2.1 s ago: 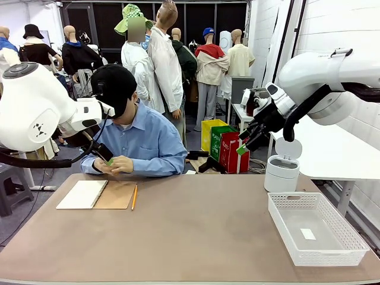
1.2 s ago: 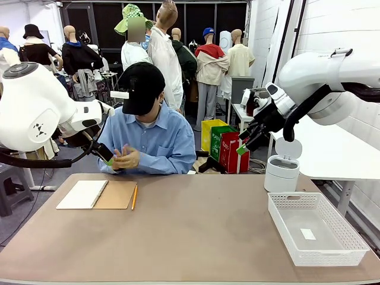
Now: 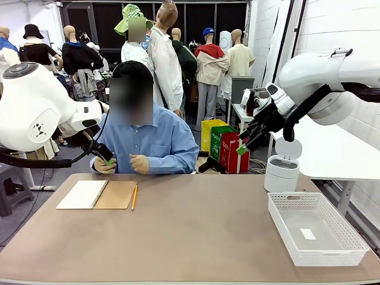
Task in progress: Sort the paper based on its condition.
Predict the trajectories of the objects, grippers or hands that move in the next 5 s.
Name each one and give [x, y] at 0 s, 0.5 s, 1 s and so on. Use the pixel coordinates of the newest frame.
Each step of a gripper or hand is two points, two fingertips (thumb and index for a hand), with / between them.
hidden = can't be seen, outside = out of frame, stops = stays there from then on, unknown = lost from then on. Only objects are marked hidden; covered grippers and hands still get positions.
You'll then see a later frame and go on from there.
crumpled white paper ball: hidden [158, 196] [167, 216] stops
orange pencil: [134, 197] [134, 197] [134, 197] [134, 197] [124, 182] [98, 170] [70, 175] [71, 185] [74, 186] [77, 187] [80, 187]
hand on the left: [113, 160]/[116, 164] [114, 159]/[116, 166] [110, 163]/[113, 167] [111, 165]/[114, 170] [113, 168]/[111, 174] [98, 170]/[96, 176] [76, 179]/[77, 184] [80, 192]/[83, 198] [83, 193]/[85, 200] [85, 194]/[86, 200] [86, 195]/[88, 201]
hand on the right: [130, 155]/[131, 161] [147, 171]/[144, 176] [152, 172]/[147, 174] [145, 180]/[139, 184] [128, 174]/[125, 179] [113, 174]/[110, 181] [102, 184]/[95, 194] [101, 185]/[94, 196] [100, 186]/[93, 197] [99, 187]/[92, 199] [99, 189]/[91, 201]
robot's right gripper: [241, 139]/[238, 152] [241, 139]/[238, 152] [241, 139]/[238, 152] [241, 139]/[238, 152] [231, 146]/[227, 159] [215, 164]/[208, 178] [214, 171]/[206, 185] [212, 171]/[204, 186] [194, 182]/[184, 196] [183, 186]/[172, 201] [175, 196]/[164, 210]

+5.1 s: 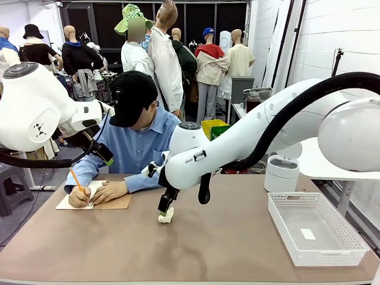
crumpled white paper ball: [166, 216] [166, 216] [166, 216] [166, 216] [167, 216] [167, 216] [167, 216] [188, 185] [209, 174] [227, 165] [239, 159]
orange pencil: [80, 187] [79, 187] [79, 186] [78, 187] [75, 186] [75, 186] [75, 186] [76, 186] [74, 186] [73, 186] [71, 186]
hand on the left: [87, 195]/[88, 201] [86, 195]/[88, 201] [86, 195]/[87, 201] [85, 195]/[86, 201] [82, 194]/[83, 200] [83, 195]/[83, 201] [83, 195]/[84, 201] [83, 195]/[83, 201] [81, 195]/[81, 201] [80, 195]/[80, 201] [78, 195]/[78, 200]
robot's right gripper: [174, 198]/[163, 212] [174, 204]/[163, 218] [173, 205]/[163, 220] [174, 207]/[164, 221] [173, 208]/[164, 221] [171, 212]/[165, 219] [169, 214]/[167, 218] [186, 190]/[184, 193] [226, 166]/[224, 168] [229, 165]/[227, 168] [241, 158]/[239, 161]

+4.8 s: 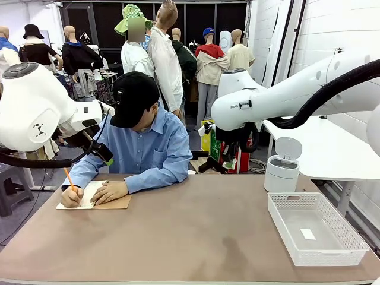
crumpled white paper ball: [229, 163] [254, 152] [266, 151] [274, 153] [280, 154] [281, 156] [281, 158] hidden hidden hidden hidden
orange pencil: [72, 186] [69, 186] [69, 186] [69, 186] [69, 186] [69, 186] [69, 186] [67, 186] [64, 186] [62, 186] [61, 186]
hand on the left: [79, 195]/[79, 201] [77, 194]/[77, 200] [76, 194]/[77, 200] [76, 195]/[77, 201] [76, 195]/[77, 201] [76, 194]/[76, 200] [75, 194]/[76, 200] [74, 194]/[75, 200] [73, 195]/[73, 201] stops
robot's right gripper: [231, 164]/[229, 167] [258, 150]/[256, 153] [273, 149]/[271, 152] [281, 153]/[279, 156] [283, 153]/[281, 156] [284, 156]/[282, 159] [286, 152]/[281, 160] [288, 148]/[278, 160] stops

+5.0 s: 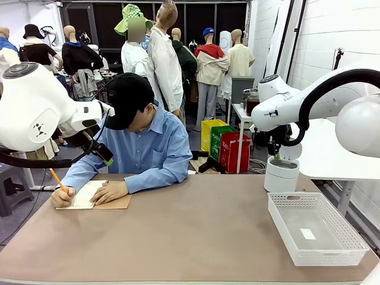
robot's right gripper: [288, 146]/[278, 158] [276, 141]/[264, 152] [252, 142]/[241, 152] [244, 149]/[235, 159] [244, 148]/[234, 158] [234, 150]/[222, 158] [232, 153]/[219, 161] [231, 156]/[219, 165] stops

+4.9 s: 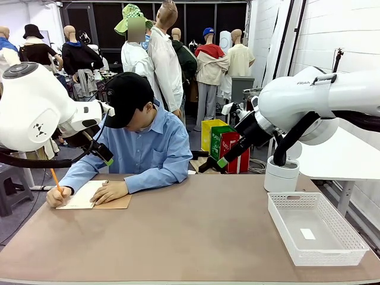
orange pencil: [58, 186] [53, 186] [55, 186] [55, 186] [55, 186] [54, 186] [53, 186] [52, 186] [86, 187] [112, 191] [138, 194]
hand on the left: [65, 195]/[64, 201] [62, 195]/[62, 201] [63, 195]/[62, 201] [62, 195]/[61, 201] [62, 195]/[61, 201] [62, 195]/[60, 201] [60, 195]/[59, 201] [60, 195]/[59, 201] [85, 189]/[82, 194] [92, 195]/[87, 198] [89, 200]/[85, 205]
hand on the right: [98, 189]/[90, 201] [98, 189]/[90, 201] [98, 189]/[90, 201] [98, 189]/[90, 201] [98, 189]/[90, 201] [98, 189]/[90, 201] [98, 189]/[90, 201] [98, 189]/[90, 201] [102, 181]/[99, 191] [116, 186]/[117, 191] [133, 187]/[137, 191]

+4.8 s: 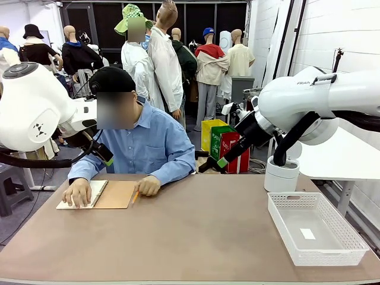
white notebook page: [83, 195] [84, 193] [87, 191] [90, 189] [94, 185] [99, 180] [95, 180] [103, 174] [117, 158] [118, 161] [125, 163]
hand on the left: [90, 201]/[85, 205] [89, 199]/[83, 203] [93, 196]/[87, 201] [95, 195]/[90, 200] [103, 192]/[97, 197] [116, 184]/[106, 186] [107, 180]/[98, 184] [109, 172]/[102, 178] [123, 158]/[117, 160] [119, 154]/[121, 162] [122, 158]/[124, 163]
hand on the right: [136, 187]/[139, 192] [130, 186]/[135, 190] [110, 195]/[107, 205] [106, 197]/[100, 209] [104, 198]/[99, 209] [103, 199]/[97, 208] [103, 199]/[97, 208] [103, 199]/[97, 208] [103, 199]/[98, 208] [121, 163]/[117, 174] [133, 163]/[136, 167]

